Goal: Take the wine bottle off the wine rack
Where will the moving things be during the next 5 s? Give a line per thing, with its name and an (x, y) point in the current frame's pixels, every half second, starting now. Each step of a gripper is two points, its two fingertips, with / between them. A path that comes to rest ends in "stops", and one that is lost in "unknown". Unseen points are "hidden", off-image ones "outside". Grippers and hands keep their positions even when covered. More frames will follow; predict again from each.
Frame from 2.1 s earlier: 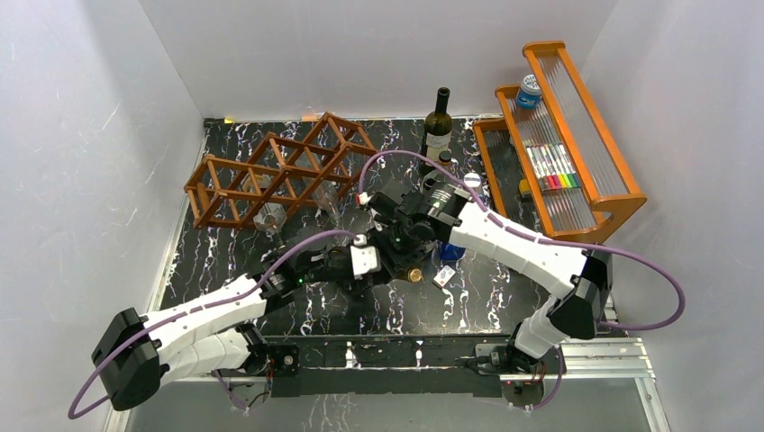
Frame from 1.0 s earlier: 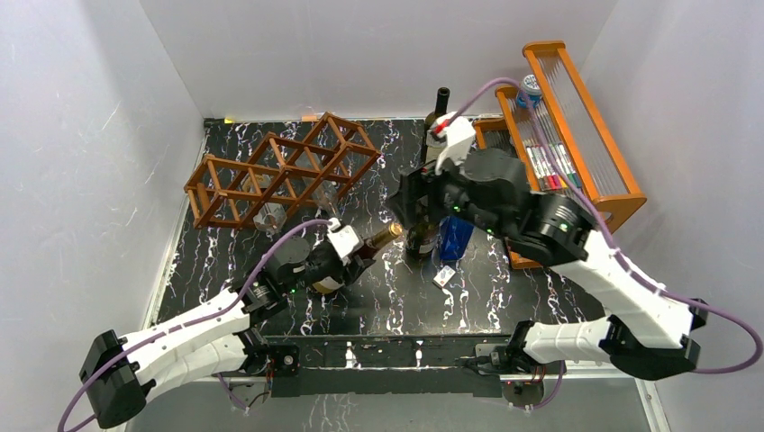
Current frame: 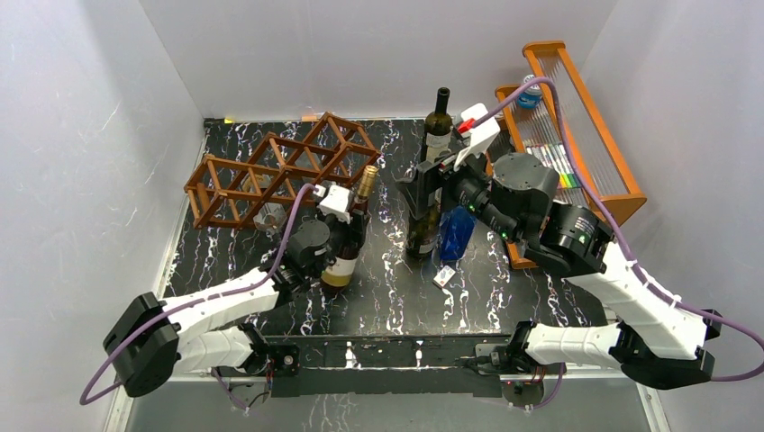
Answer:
gold-capped wine bottle: (346, 235) (370, 218) (365, 221) (364, 221) (364, 221) (364, 221) (364, 221) (381, 197) (402, 180) stops
robot's left gripper: (348, 206)/(367, 213) (361, 194)/(379, 201) (359, 195)/(377, 203) (337, 186)/(372, 201) (311, 220)/(346, 232) (298, 226)/(334, 237) (297, 223)/(334, 234) (296, 224)/(333, 233) (292, 222)/(331, 229) (298, 224)/(337, 230) (284, 221)/(323, 223)
robot's right gripper: (397, 180)/(436, 158) (383, 164)/(424, 146) (363, 179)/(399, 163) (367, 175)/(403, 157) (344, 193)/(371, 176) (350, 187)/(365, 178) (352, 179)/(364, 171) (379, 152)/(392, 147) (397, 142)/(410, 137) (392, 138)/(421, 129) (390, 125)/(428, 113)

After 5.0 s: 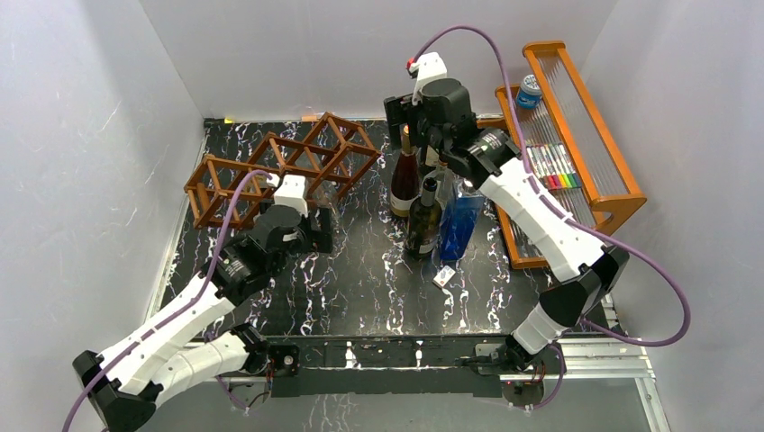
round clear glass bottle: (325, 196) (325, 196) (325, 196) (324, 195) (323, 193) (321, 191) (322, 192) (326, 200) (333, 213) (338, 232) (345, 250)
robot's left gripper: (292, 221)/(331, 226) (266, 216)/(306, 219) (231, 211)/(275, 206) (229, 212)/(273, 206) (230, 210)/(274, 205) (227, 210)/(271, 204) (231, 213)/(274, 207) (239, 217)/(281, 212) (253, 224)/(293, 218) (270, 231)/(308, 227) (309, 236)/(339, 254)
robot's right gripper: (392, 128)/(429, 116) (348, 155)/(384, 133) (325, 210)/(354, 186) (325, 226)/(353, 205) (322, 217)/(349, 202) (323, 221)/(344, 209) (326, 213)/(337, 207) (335, 223)/(346, 217) (345, 238)/(356, 231) (356, 255)/(367, 248) (369, 266)/(379, 258)

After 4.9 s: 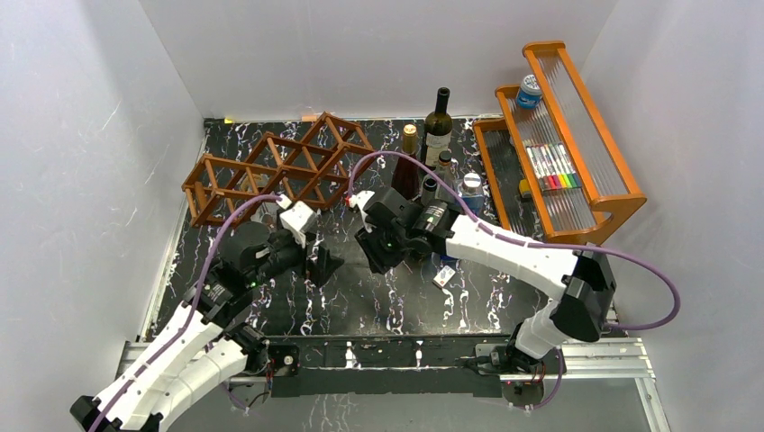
round clear glass bottle: (343, 247) (356, 262) (359, 266) (357, 267) (355, 267) (364, 262) (387, 256) (400, 255) (411, 256) stops
robot's left gripper: (317, 236)/(344, 260) (356, 247)/(365, 281) (377, 252)/(380, 281) (383, 258)/(385, 280) (370, 253)/(377, 273) (376, 240)/(385, 257) (399, 233)/(407, 249) (419, 230)/(425, 246) (420, 234)/(425, 250) (408, 234)/(418, 262) (355, 221)/(379, 247)
robot's right gripper: (372, 269)/(382, 260) (385, 279)/(394, 270) (385, 280)/(394, 271) (388, 281)/(397, 270) (388, 252)/(416, 227) (397, 220)/(431, 197) (416, 205)/(454, 186) (415, 203)/(453, 185) (415, 203)/(453, 185) (410, 205)/(448, 186) (397, 207)/(434, 187)

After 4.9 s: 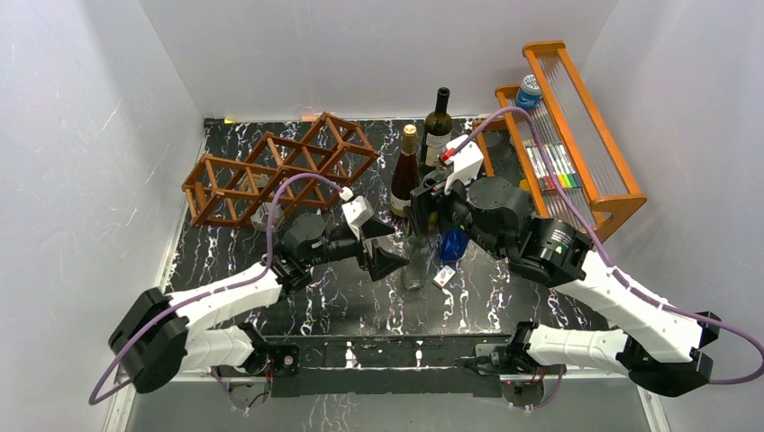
square clear glass bottle: (266, 211) (266, 211) (266, 211) (266, 211) (266, 211) (272, 211) (280, 211) (279, 210) (283, 212) (302, 222) (320, 232)
robot's left gripper: (395, 230)/(409, 259) (320, 214)/(351, 233) (257, 187)/(297, 188) (193, 190)/(233, 174) (208, 186)/(238, 175) (233, 193)/(258, 184) (250, 201)/(273, 192) (252, 205)/(274, 196) (253, 208)/(275, 199) (251, 210)/(274, 201) (247, 212)/(277, 202)
robot's right gripper: (405, 205)/(443, 186) (389, 207)/(425, 186) (371, 201)/(405, 179) (347, 223)/(375, 197) (327, 250)/(351, 220) (303, 255)/(327, 228) (304, 247)/(329, 228) (301, 237)/(319, 220) (304, 234)/(315, 224) (317, 244)/(326, 235) (337, 250)/(346, 241)

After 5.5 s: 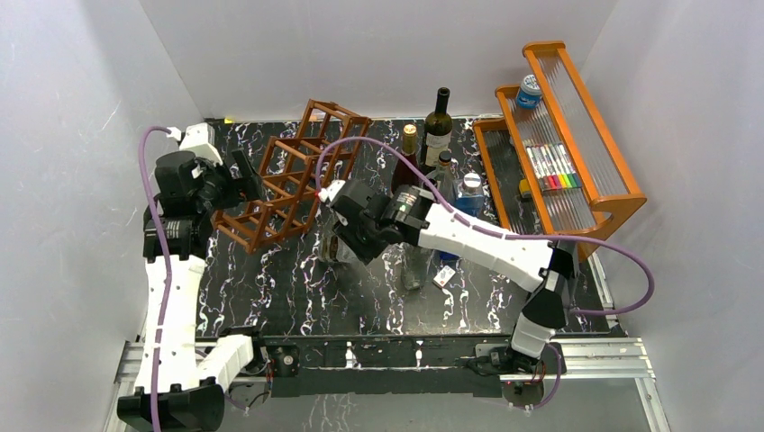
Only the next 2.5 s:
square clear glass bottle: (339, 242) (360, 238) (362, 233) (358, 228) stops
robot's left gripper: (225, 185)/(261, 178) (297, 204)/(323, 222) (312, 214)/(332, 235) (290, 197)/(320, 211) (278, 171)/(312, 185) (236, 121)/(281, 124)
robot's right gripper: (360, 255)/(370, 245) (369, 235)/(379, 226) (366, 226)/(377, 218) (349, 218)/(376, 200) (347, 187)/(380, 164) (432, 127)/(480, 115)

